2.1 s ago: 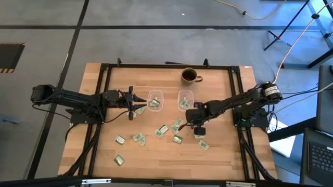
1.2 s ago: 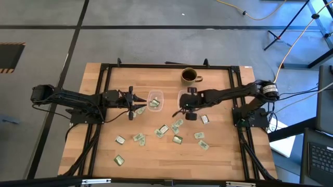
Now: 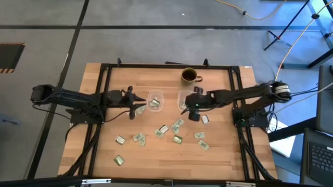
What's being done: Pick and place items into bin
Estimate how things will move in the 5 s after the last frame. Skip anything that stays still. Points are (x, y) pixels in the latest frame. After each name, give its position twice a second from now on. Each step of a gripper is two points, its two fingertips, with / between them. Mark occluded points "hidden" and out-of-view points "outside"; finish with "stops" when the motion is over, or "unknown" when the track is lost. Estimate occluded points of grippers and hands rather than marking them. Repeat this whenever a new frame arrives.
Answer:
green paper banknote: (140, 110) (140, 110) (140, 110) hidden hidden hidden hidden hidden (161, 106) (162, 108) (162, 110)
robot's left gripper: (146, 100)/(147, 103) (143, 105)/(143, 109) (141, 108)/(141, 111) (142, 109)/(143, 112) (141, 109)/(142, 112) (141, 111)/(141, 111) (145, 111)/(145, 111) (156, 107)/(156, 107) (163, 111)/(163, 111) stops
robot's right gripper: (187, 107)/(188, 101) (191, 108)/(192, 102) (191, 108)/(192, 102) (191, 108)/(192, 102) (191, 108)/(192, 102) (191, 108)/(192, 102) (191, 108)/(192, 102) (185, 106)/(186, 100) (176, 110)/(175, 104) (169, 112)/(168, 108) (162, 113)/(161, 109)

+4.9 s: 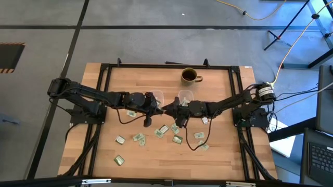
robot's left gripper: (163, 112)/(163, 113) (163, 112)/(163, 112) (163, 112)/(163, 112) (153, 104)/(154, 107) (146, 104)/(146, 107) (145, 107)/(145, 109) (137, 110)/(137, 114) (130, 113)/(130, 117) (130, 113)/(130, 117) (130, 111)/(129, 114) (129, 113)/(129, 114)
robot's right gripper: (163, 112)/(161, 109) (163, 111)/(162, 109) (163, 110)/(163, 109) (170, 106)/(170, 106) (183, 105)/(183, 105) (187, 104)/(187, 104) stops

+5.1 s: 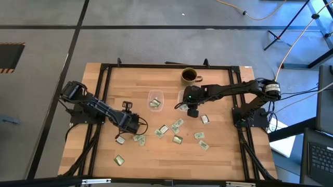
green paper banknote: hidden hidden (158, 113) (163, 116) (167, 116) (168, 113) (168, 111) (171, 110) (180, 105) hidden hidden
robot's left gripper: (129, 113)/(129, 114) (137, 113)/(137, 113) (159, 115)/(159, 115) (165, 116)/(165, 116) (168, 115)/(168, 116) (168, 114)/(168, 114) (167, 111)/(167, 111) (162, 108)/(162, 109) (154, 104)/(155, 106) stops
robot's right gripper: (187, 106)/(188, 102) (185, 103)/(186, 100) (174, 109)/(173, 105) (173, 117)/(172, 113) (172, 119)/(171, 115) (172, 116)/(172, 115) (172, 112)/(172, 112) (172, 112)/(172, 112) (181, 104)/(181, 104) (184, 102)/(184, 102) (187, 103)/(187, 102)

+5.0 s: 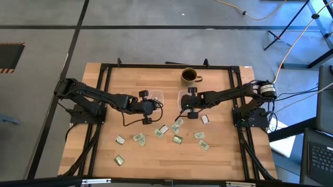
dark-bordered paper banknote: (205, 119) (205, 119) hidden hidden hidden hidden (181, 120) (179, 120) (178, 120) stops
robot's left gripper: (155, 106)/(155, 107) (155, 106)/(155, 107) (154, 106)/(155, 107) (154, 106)/(155, 107) (155, 106)/(155, 107) (155, 106)/(155, 107) (163, 107)/(163, 109) (173, 110)/(172, 115) (175, 113)/(174, 118) (175, 117)/(174, 121) (175, 116)/(175, 118)
robot's right gripper: (187, 103)/(187, 102) (189, 105)/(190, 101) (203, 117)/(203, 113) (205, 122)/(205, 118) (206, 122)/(206, 119) (203, 122)/(203, 121) (187, 119)/(186, 118) (180, 122)/(179, 120) stops

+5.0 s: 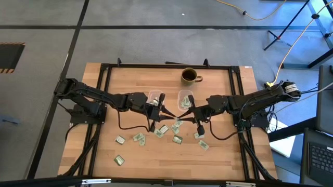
dark-bordered paper banknote: (175, 119) (175, 118) (176, 104) hidden hidden hidden hidden (157, 103) stops
robot's left gripper: (175, 116)/(175, 118) (175, 117)/(175, 117) (174, 103)/(174, 103) (165, 94)/(165, 95) (154, 100)/(154, 100) (154, 103)/(154, 103) (154, 103)/(154, 103) (154, 100)/(154, 101) (159, 98)/(159, 99) stops
robot's right gripper: (178, 120)/(177, 119) (178, 121)/(177, 118) (178, 114)/(177, 107) (184, 116)/(183, 109) (187, 116)/(187, 110) (187, 116)/(187, 110) (188, 117)/(188, 110) (191, 119)/(191, 113) (198, 132)/(196, 125) (198, 138)/(196, 132) (198, 138)/(197, 132)

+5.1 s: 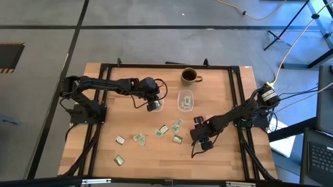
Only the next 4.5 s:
robot's right gripper: (198, 138)/(197, 132) (198, 136)/(197, 133) (194, 126)/(194, 124) (187, 106)/(186, 104) (184, 101)/(185, 99) (184, 103)/(185, 101) (185, 102)/(185, 99) (192, 119)/(192, 115) (201, 139)/(200, 134) (203, 146)/(202, 141)

